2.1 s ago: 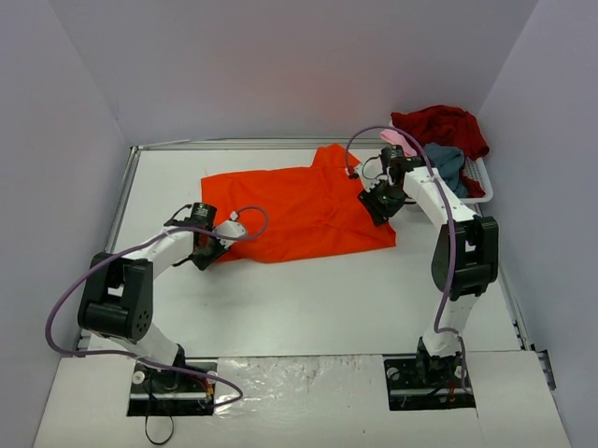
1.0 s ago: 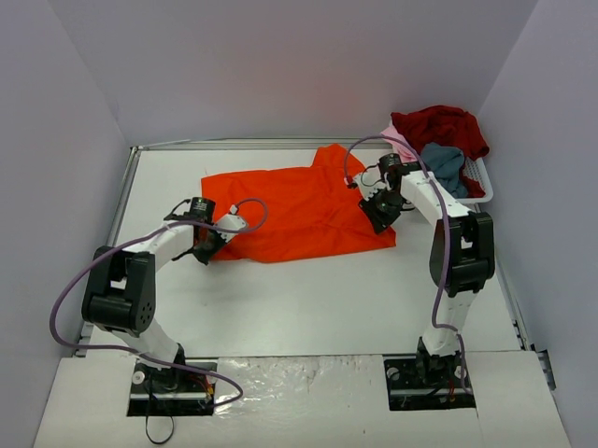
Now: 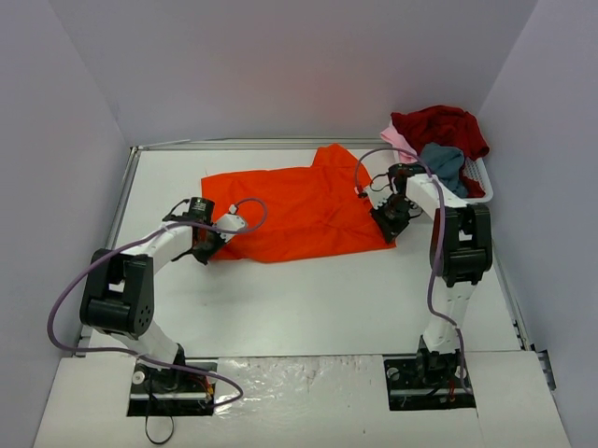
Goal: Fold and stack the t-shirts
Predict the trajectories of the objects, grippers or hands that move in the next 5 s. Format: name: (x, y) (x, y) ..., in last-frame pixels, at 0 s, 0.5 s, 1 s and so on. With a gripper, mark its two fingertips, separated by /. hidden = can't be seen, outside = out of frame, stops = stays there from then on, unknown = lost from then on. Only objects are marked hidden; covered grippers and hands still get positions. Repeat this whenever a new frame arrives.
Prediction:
robot's left gripper: (207, 261)/(207, 261) (207, 261)/(207, 261) (198, 261)/(198, 261) (189, 267)/(189, 267) (185, 270)/(185, 271) (179, 271)/(180, 272) (175, 253)/(176, 255) (184, 244)/(184, 244) (202, 245)/(202, 245) (213, 254)/(213, 254) (213, 259)/(213, 259)
robot's right gripper: (387, 243)/(387, 242) (388, 244)/(388, 244) (391, 242)/(391, 242) (392, 242)/(392, 242) (392, 242)/(392, 242) (392, 242)/(392, 242) (390, 242)/(391, 242) (392, 228)/(392, 228) (385, 232)/(385, 232) (378, 236)/(378, 236) (378, 242)/(378, 242)

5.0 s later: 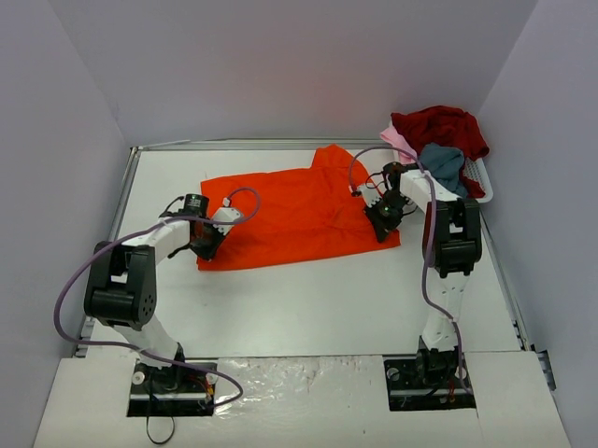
orange t-shirt: (296, 214) (299, 217) (302, 222) (303, 223) (303, 223) (303, 223) (303, 223) (301, 226) (299, 230) (299, 237) (299, 244)
robot's left gripper: (213, 259)/(213, 259) (211, 265)/(211, 265) (210, 280)/(210, 280) (208, 268)/(208, 268) (212, 261)/(212, 261) (211, 255)/(211, 255) (210, 253)/(210, 253) (206, 263)/(206, 263) (205, 269)/(205, 269) (203, 279)/(203, 279) (201, 287)/(201, 287)
robot's right gripper: (378, 242)/(378, 242) (379, 250)/(379, 250) (382, 266)/(382, 266) (382, 267)/(382, 267) (381, 267)/(381, 267) (381, 268)/(381, 268) (381, 268)/(381, 268) (381, 270)/(381, 270) (381, 274)/(381, 274) (382, 277)/(382, 277) (385, 285)/(385, 285)

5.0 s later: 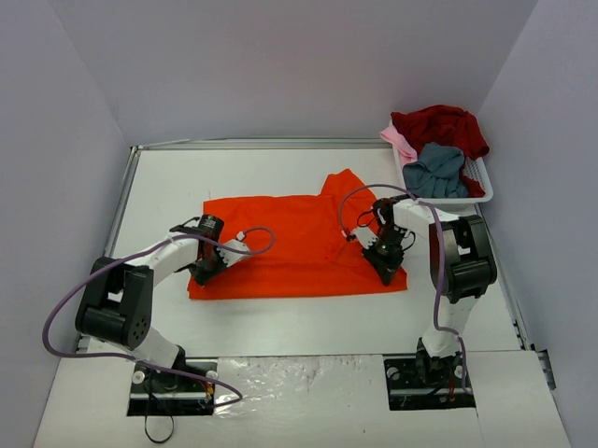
robot's left gripper: (201, 286)/(201, 286) (198, 295)/(198, 295) (200, 246)/(200, 246) (194, 220)/(196, 222) (207, 215)/(209, 216) (198, 210)/(201, 211) (196, 214)/(199, 215) (197, 216)/(200, 217) (197, 217)/(200, 218) stops
robot's right gripper: (384, 285)/(384, 285) (385, 287)/(385, 287) (371, 256)/(371, 256) (360, 221)/(361, 219) (353, 202)/(358, 197) (350, 175)/(356, 171) (350, 177)/(358, 172) (353, 184)/(358, 181) (354, 183)/(354, 183) (349, 192)/(349, 192) (351, 191)/(351, 191)

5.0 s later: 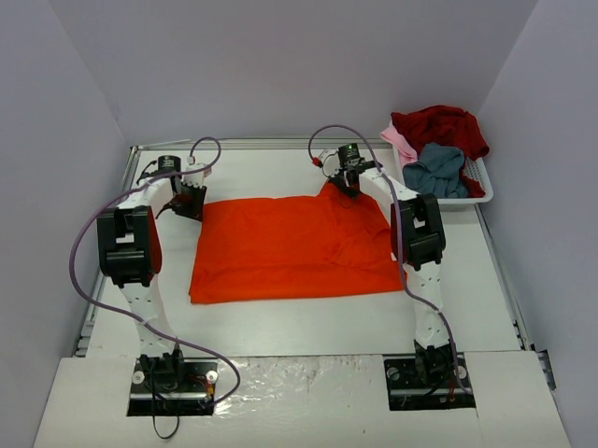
orange t-shirt: (299, 246) (299, 246) (299, 245) (299, 245) (299, 245) (298, 243) (297, 241) (298, 245) (298, 251) (297, 255) (296, 259)
robot's left gripper: (199, 221)/(202, 222) (203, 216)/(206, 216) (203, 211)/(207, 212) (208, 210)/(213, 210) (211, 208)/(211, 208) (208, 205)/(208, 205) (204, 200)/(204, 200) (204, 215)/(204, 215) (203, 226)/(203, 226) (202, 231)/(202, 231) (200, 237)/(200, 237)
robot's right gripper: (350, 192)/(350, 192) (352, 188)/(352, 188) (352, 188)/(352, 188) (352, 188)/(352, 188) (353, 189)/(353, 189) (353, 186)/(353, 186) (360, 169)/(360, 169) (364, 185)/(364, 185) (368, 200)/(368, 200) (368, 214)/(368, 214) (369, 229)/(369, 229)

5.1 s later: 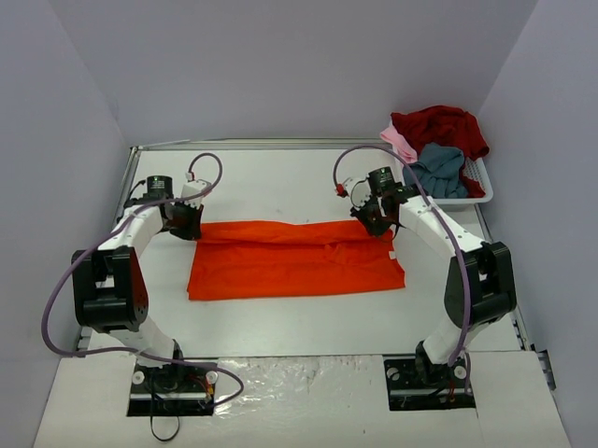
robot's left gripper: (199, 239)/(199, 239) (198, 241)/(201, 242) (194, 240)/(197, 242) (183, 213)/(187, 216) (177, 220)/(181, 222) (172, 228)/(177, 230) (173, 229)/(177, 231) (174, 232)/(178, 234) stops
robot's right gripper: (369, 233)/(369, 233) (364, 249)/(364, 249) (361, 254)/(365, 249) (368, 246)/(371, 240) (367, 228)/(370, 224) (360, 231)/(362, 228) (361, 235)/(362, 234) (360, 238)/(360, 238) (352, 247)/(352, 247) (360, 275)/(360, 274) (351, 265)/(352, 262)

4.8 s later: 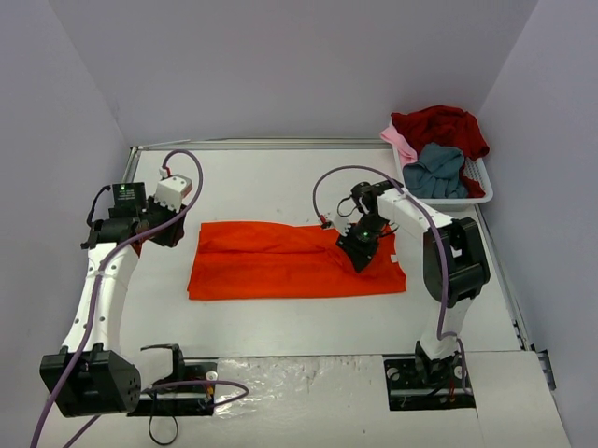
robot's left gripper: (175, 235)/(181, 237) (179, 234)/(185, 237) (196, 234)/(201, 236) (205, 241)/(210, 243) (205, 244)/(210, 247) (207, 246)/(208, 246) (205, 253)/(205, 253) (204, 264)/(204, 264) (198, 249)/(198, 249) (201, 256)/(201, 257) (192, 254)/(194, 257)
robot's right gripper: (356, 271)/(357, 268) (345, 250)/(346, 248) (342, 252)/(343, 250) (343, 256)/(344, 254) (345, 260)/(346, 259) (346, 260)/(347, 259) (346, 262)/(347, 261) (347, 264)/(348, 263) (348, 266)/(348, 265) (349, 267)/(350, 265) (351, 262)/(353, 260)

